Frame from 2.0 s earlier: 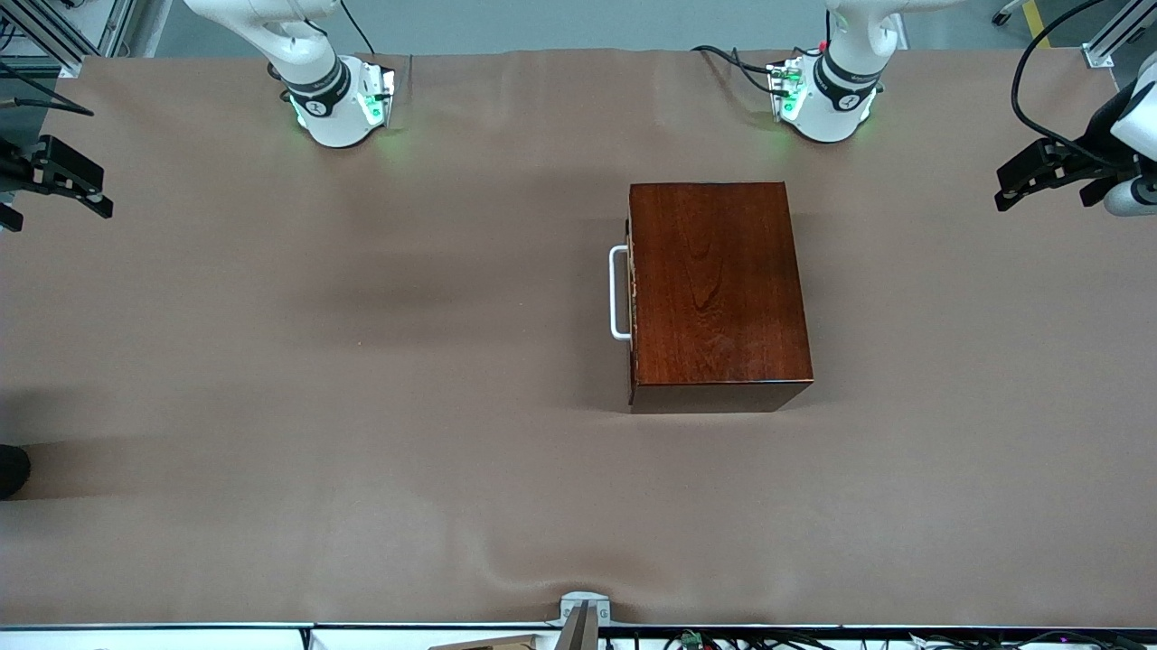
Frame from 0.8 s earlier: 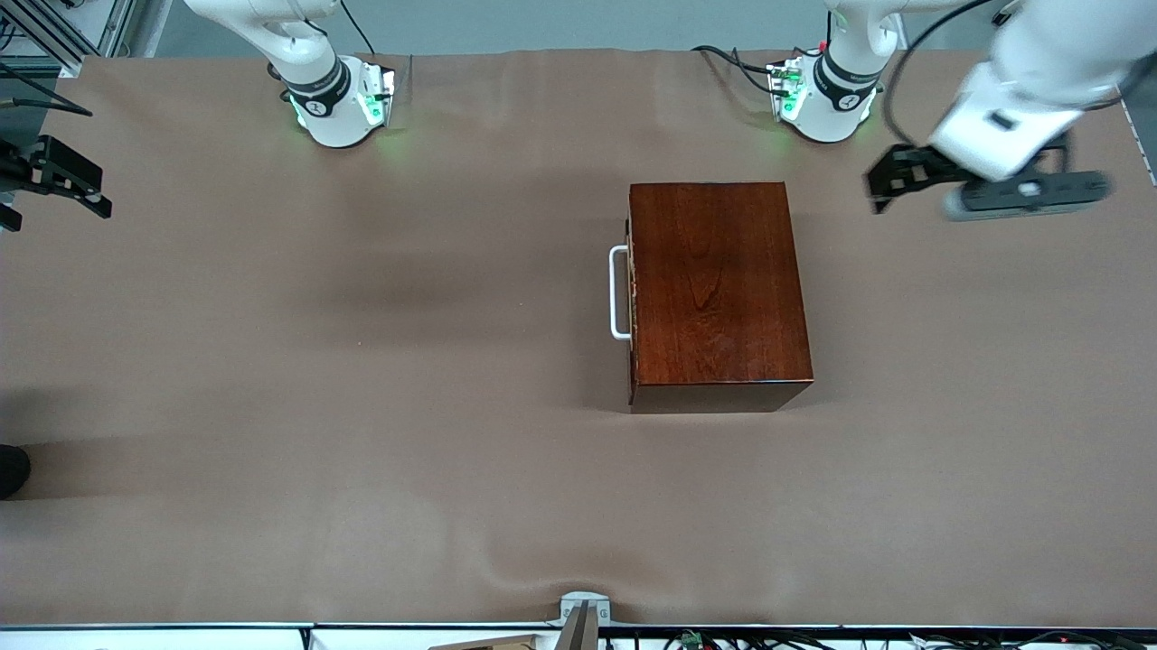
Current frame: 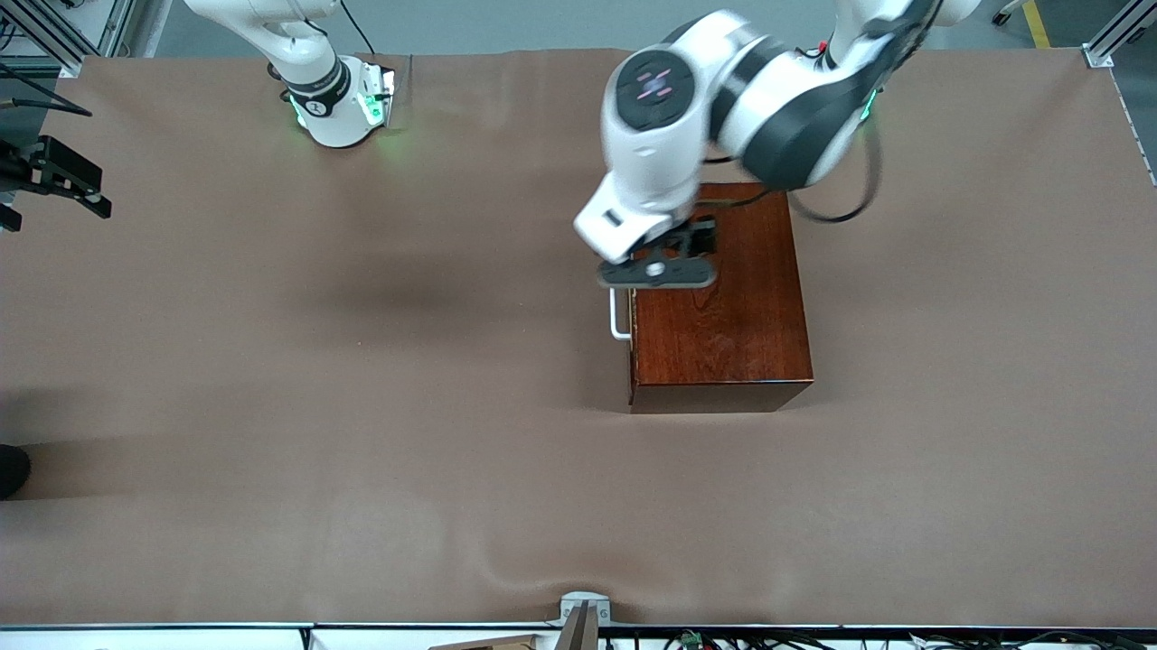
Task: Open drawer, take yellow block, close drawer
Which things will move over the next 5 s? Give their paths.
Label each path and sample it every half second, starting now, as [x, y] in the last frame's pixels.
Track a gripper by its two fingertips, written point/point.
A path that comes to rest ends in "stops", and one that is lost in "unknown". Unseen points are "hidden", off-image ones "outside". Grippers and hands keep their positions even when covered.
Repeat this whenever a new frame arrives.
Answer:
wooden drawer with white handle: [705, 294] [705, 294] [705, 294] [705, 294] [705, 294] [682, 294] [654, 294] [645, 294] [627, 294] stops
yellow block: hidden hidden hidden hidden hidden hidden [625, 289] [616, 289] [598, 289] stops
robot's left gripper: [621, 262]/[684, 261] [564, 283]/[620, 277] [564, 294]/[615, 289] [569, 299]/[618, 294] [566, 304]/[614, 297] [541, 306]/[589, 297] [516, 309]/[565, 298] [506, 308]/[555, 299] [489, 308]/[539, 299] [492, 302]/[543, 291] [521, 282]/[581, 264]

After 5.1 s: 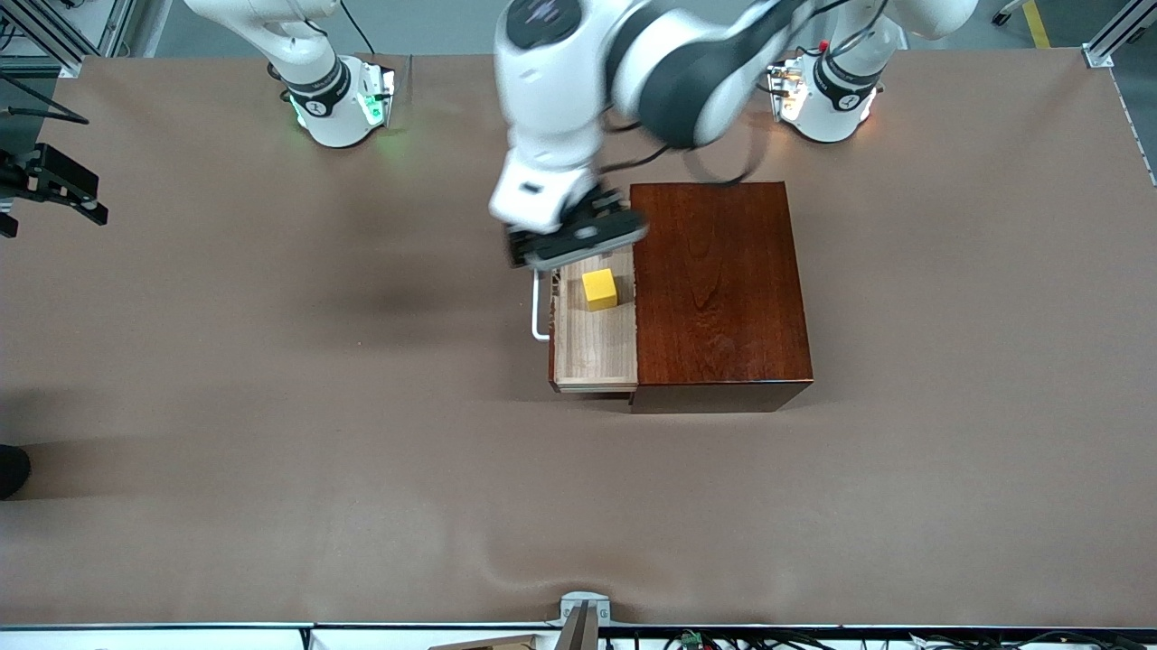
robot's left gripper: [544, 276]/[605, 256] [747, 262]/[822, 238] [933, 256]/[1018, 243] [1004, 233]/[1089, 227] [1003, 216]/[1084, 209] [980, 209]/[1060, 204] [976, 208]/[1056, 204] [987, 206]/[1068, 201] [980, 205]/[1061, 199] [978, 205]/[1058, 200] [952, 208]/[1031, 206]
robot's right gripper: [18, 230]/[102, 218] outside/[82, 263] outside/[70, 280] [64, 256]/[125, 281] [195, 227]/[241, 269] [249, 221]/[285, 268] [327, 218]/[362, 267] [450, 228]/[479, 280] [546, 248]/[566, 297] [578, 261]/[590, 310] [583, 263]/[592, 311]

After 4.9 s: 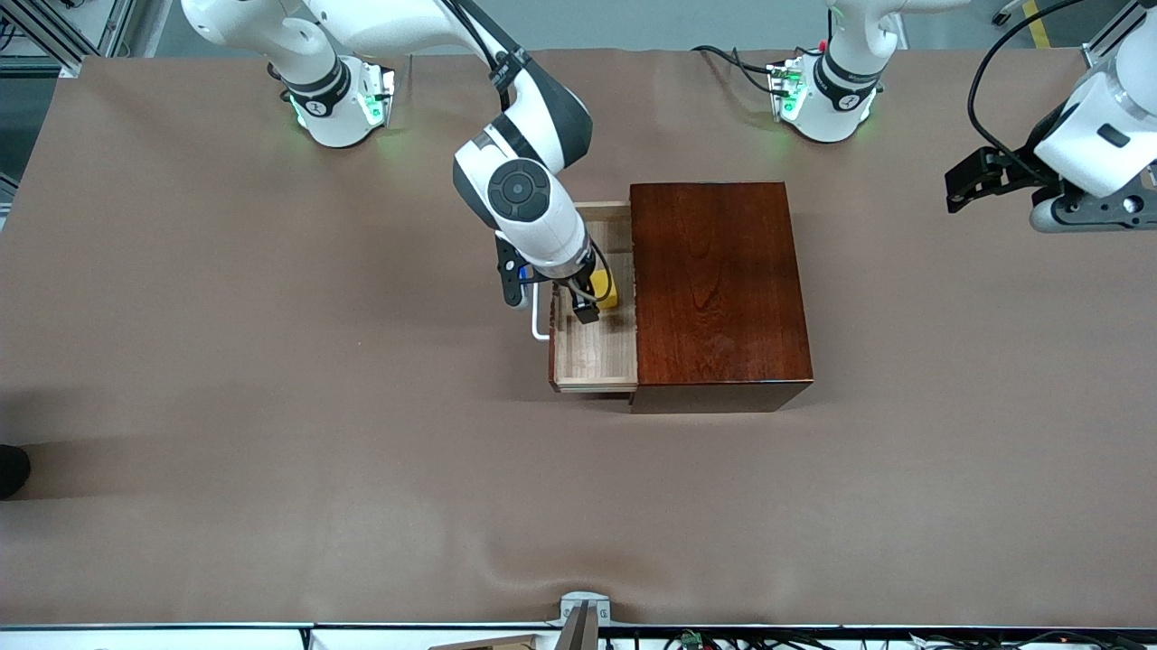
yellow block: [598, 289] [598, 289] [600, 292] [572, 290] [513, 296] [414, 303] [295, 296] [203, 301] [172, 320] [196, 324] [214, 324]
robot's left gripper: [953, 207]/[1032, 204] [953, 211]/[1032, 208] [954, 213]/[1033, 210] [946, 218]/[1024, 216] [938, 221]/[1017, 220] [941, 221]/[1019, 220] [942, 222]/[1020, 220] [943, 222]/[1021, 221] [938, 223]/[1016, 223] [835, 227]/[911, 237] [663, 267]/[731, 267]
robot's right gripper: [583, 263]/[592, 311] [589, 268]/[595, 313] [593, 280]/[596, 309] [571, 280]/[573, 311] [499, 284]/[509, 316] [399, 292]/[413, 325] [272, 288]/[296, 315] [177, 295]/[205, 314] [148, 321]/[179, 331] [174, 328]/[204, 332] [203, 328]/[231, 331]

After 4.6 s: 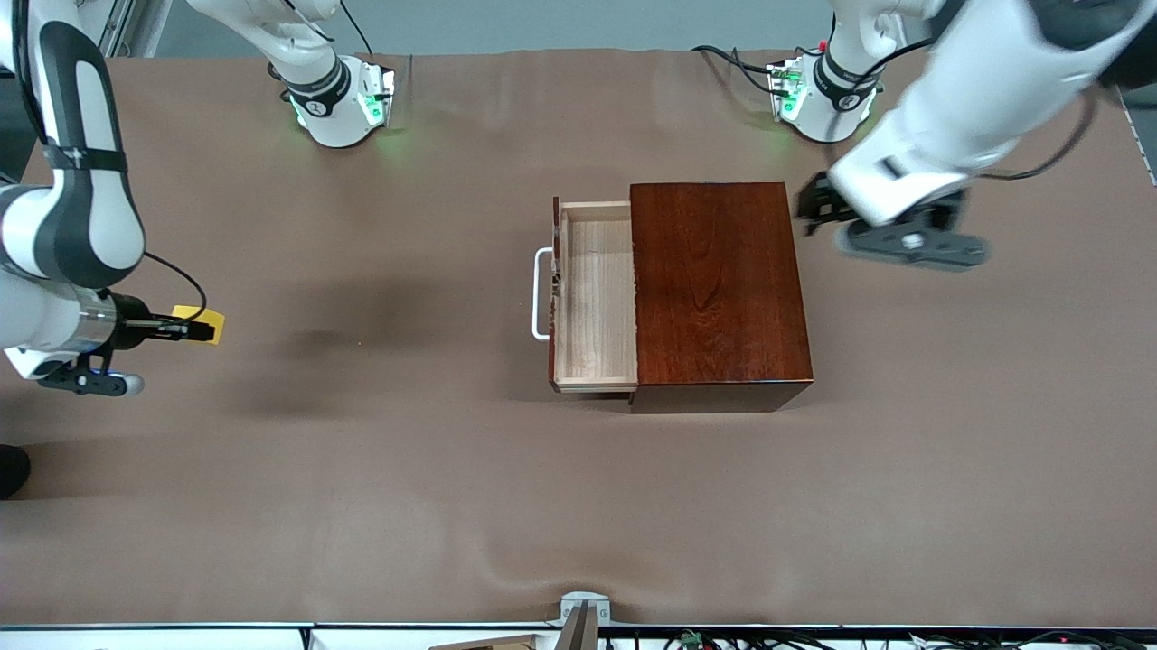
wooden drawer with white handle: [627, 294] [627, 294] [627, 294] [627, 294] [628, 294] [631, 294] [660, 294] [696, 294] stops
yellow block: [199, 325] [216, 324] [233, 324] [247, 323] [254, 322] stops
robot's left gripper: [813, 231]/[888, 241] [642, 269]/[710, 267] [510, 284]/[566, 268] [461, 292]/[502, 264] [482, 314]/[512, 278] [504, 324]/[530, 285] [535, 333]/[555, 289] [572, 335]/[588, 288] [589, 337]/[604, 290] [589, 335]/[610, 289] [657, 323]/[698, 278]
robot's right gripper: [178, 328]/[208, 332] [207, 328]/[235, 331] [223, 329]/[250, 330] [229, 326]/[255, 327] [236, 323]/[262, 325] [226, 323]/[268, 326] [207, 326]/[253, 327] [138, 329]/[192, 329] [70, 337]/[135, 334] [26, 324]/[99, 319] [20, 252]/[101, 240]

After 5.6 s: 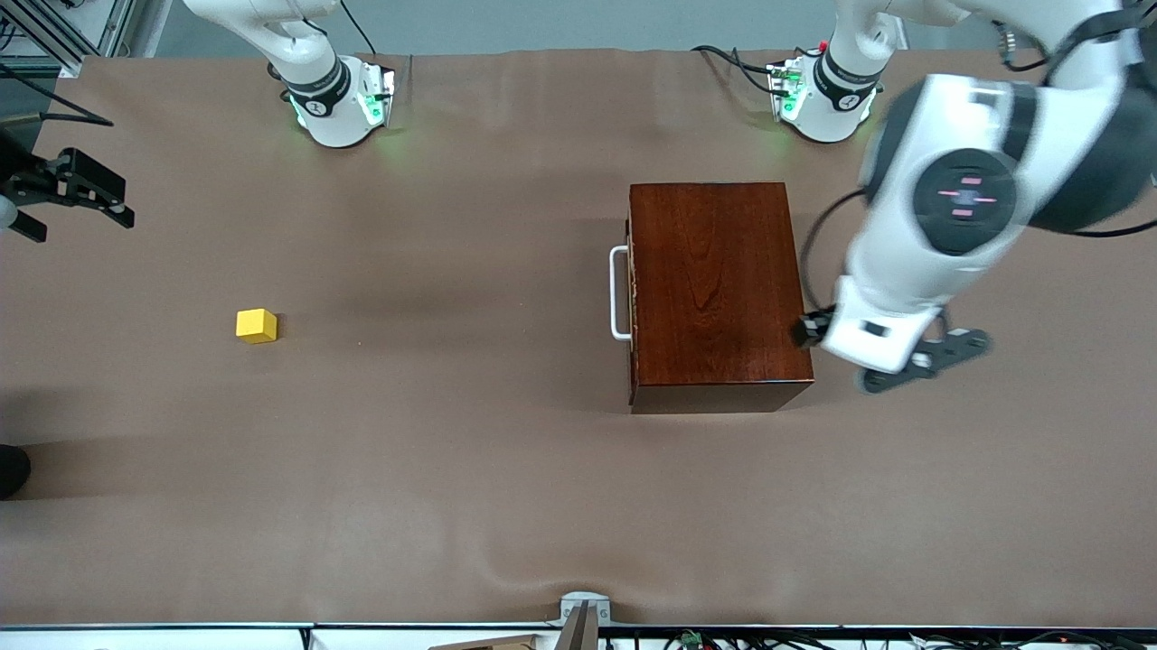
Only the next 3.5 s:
robot's left gripper: [814, 340]/[880, 313] [902, 314]/[981, 300] [975, 296]/[1058, 290] [990, 280]/[1074, 274] [988, 243]/[1067, 239] [981, 215]/[1060, 212] stops

